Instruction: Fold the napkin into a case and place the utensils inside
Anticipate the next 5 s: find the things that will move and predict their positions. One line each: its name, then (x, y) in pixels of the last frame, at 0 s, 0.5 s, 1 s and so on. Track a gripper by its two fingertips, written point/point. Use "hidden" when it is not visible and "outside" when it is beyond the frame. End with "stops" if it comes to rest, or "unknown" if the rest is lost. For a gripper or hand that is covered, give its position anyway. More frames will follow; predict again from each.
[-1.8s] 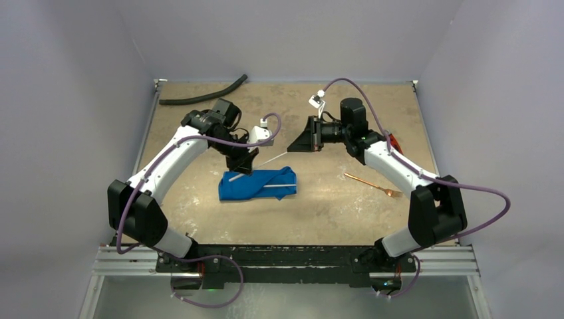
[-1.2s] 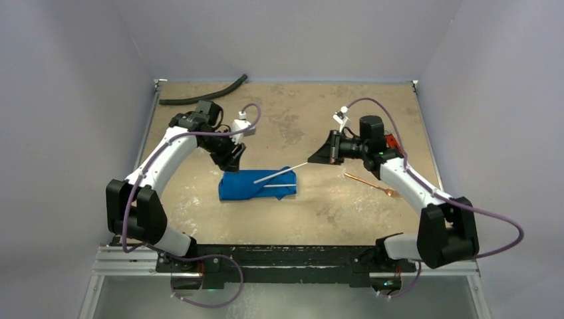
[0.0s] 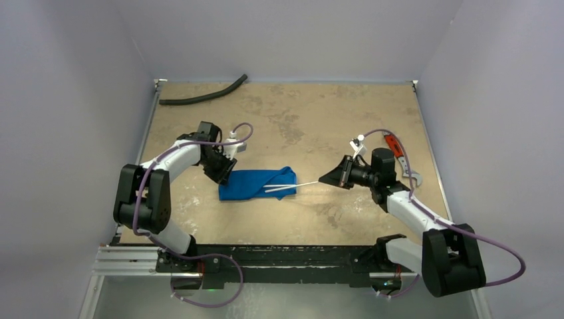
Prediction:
white chopstick: (293, 186) (287, 187) (281, 188) (272, 185) stops
copper fork: hidden hidden (374, 185) (374, 185) hidden (374, 185) hidden (374, 185) (374, 185) (374, 185) (367, 174)
left gripper: (221, 184)/(226, 183) (221, 185)/(225, 184) (221, 186)/(225, 185) (221, 186)/(225, 185) (221, 186)/(225, 185) (221, 187)/(225, 186) (221, 187)/(225, 186) (223, 183)/(227, 182) (222, 174)/(230, 174) (221, 164)/(230, 166) (219, 159)/(228, 160)
right gripper: (318, 180)/(319, 182) (312, 182)/(312, 185) (305, 185)/(306, 187) (297, 183)/(298, 186) (288, 184)/(288, 187) (284, 180)/(290, 187) (287, 168)/(295, 176) (318, 161)/(330, 167) (347, 163)/(364, 179) (366, 167)/(386, 193) (361, 164)/(373, 181)

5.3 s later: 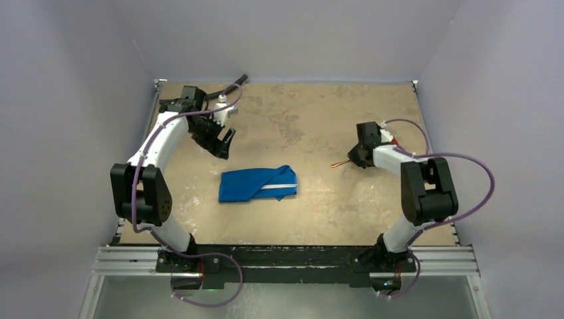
copper fork: (359, 158) (339, 146) (338, 146) (335, 141) (312, 120) (281, 123) (276, 128) (273, 140) (270, 150) stops
left gripper: (218, 157)/(227, 159) (216, 156)/(226, 159) (216, 156)/(226, 159) (223, 157)/(234, 159) (251, 154)/(265, 157) (265, 147)/(277, 148) (264, 150)/(270, 151) (260, 162)/(265, 163) (255, 170)/(260, 171) (253, 172)/(258, 173) (250, 171)/(255, 172)
right gripper: (349, 156)/(353, 162) (332, 148)/(338, 153) (332, 144)/(339, 147) (330, 137)/(336, 141) (313, 113)/(316, 118) (282, 115)/(286, 120) (285, 114)/(292, 120) (297, 117)/(312, 125) (293, 129)/(305, 134) (287, 134)/(294, 137) (287, 137)/(290, 140)

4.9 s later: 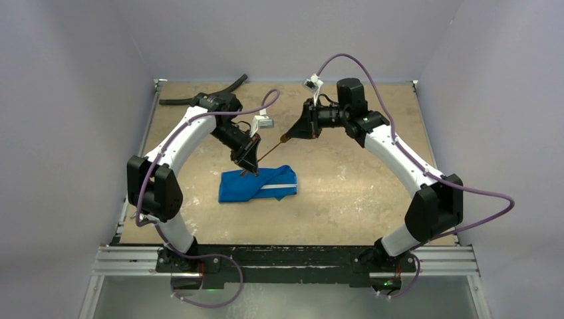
white chopstick: (270, 186) (270, 186) (270, 186) (270, 186) (270, 186) (270, 187) (270, 189) (267, 190) (266, 192) (264, 197) (264, 197)
white chopstick: (270, 185) (270, 185) (270, 185) (270, 185) (270, 185) (270, 186) (270, 188) (267, 189) (266, 192) (264, 196) (264, 197)
copper fork: (268, 153) (279, 158) (294, 171) (299, 176) (294, 175) (284, 180) (270, 182) (262, 184) (257, 185) (257, 186) (260, 189)
left gripper: (252, 172)/(257, 173) (237, 165)/(243, 166) (226, 171)/(233, 171) (221, 180)/(227, 180) (220, 183)/(225, 181) (217, 189)/(220, 188) stops
right gripper: (285, 136)/(288, 138) (299, 144)/(301, 148) (314, 161)/(317, 164) (319, 167)/(322, 171) (315, 167)/(317, 171) (306, 172)/(309, 174) (293, 175)/(296, 178) (285, 178)/(288, 182) (281, 179)/(285, 182) (280, 178)/(286, 183) (286, 178)/(299, 182)

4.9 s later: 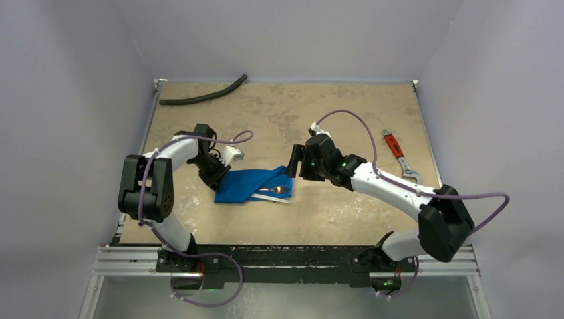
white chopstick: (264, 197) (264, 197) (264, 197) (264, 197) (264, 197) (263, 197) (262, 197) (260, 196) (257, 189) (254, 193) (253, 195)
white chopstick: (264, 197) (264, 197) (264, 197) (264, 197) (264, 197) (263, 197) (262, 197) (260, 195) (257, 188) (254, 193) (254, 194)
copper fork: (260, 189) (260, 189) (260, 189) (260, 189) (260, 189) (259, 190) (259, 190) (259, 190) (255, 189) (251, 195) (249, 197)
left gripper: (215, 190)/(219, 189) (211, 169)/(214, 169) (232, 169)/(236, 168) (233, 174)/(237, 174) stops
right gripper: (285, 174)/(298, 178) (292, 203)/(305, 205) (280, 203)/(294, 205) (278, 203)/(290, 205) (280, 195)/(290, 200) (280, 200)/(290, 205) (279, 203)/(289, 208) (281, 201)/(290, 205) (277, 191)/(286, 196) (277, 191)/(287, 196) (281, 187)/(292, 193)

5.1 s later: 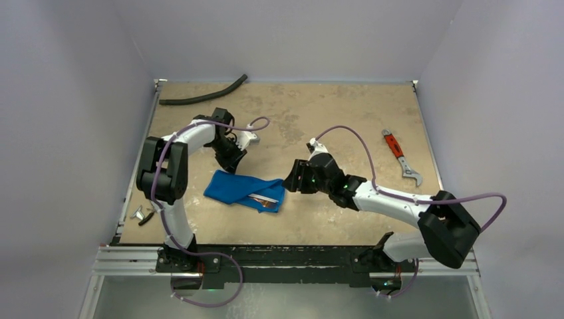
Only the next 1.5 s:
left gripper: (229, 173)/(234, 173) (218, 153)/(228, 155) (201, 168)/(211, 170) (204, 168)/(214, 171)
right gripper: (283, 185)/(293, 192) (305, 169)/(322, 176) (347, 157)/(386, 165) (364, 154)/(405, 166)

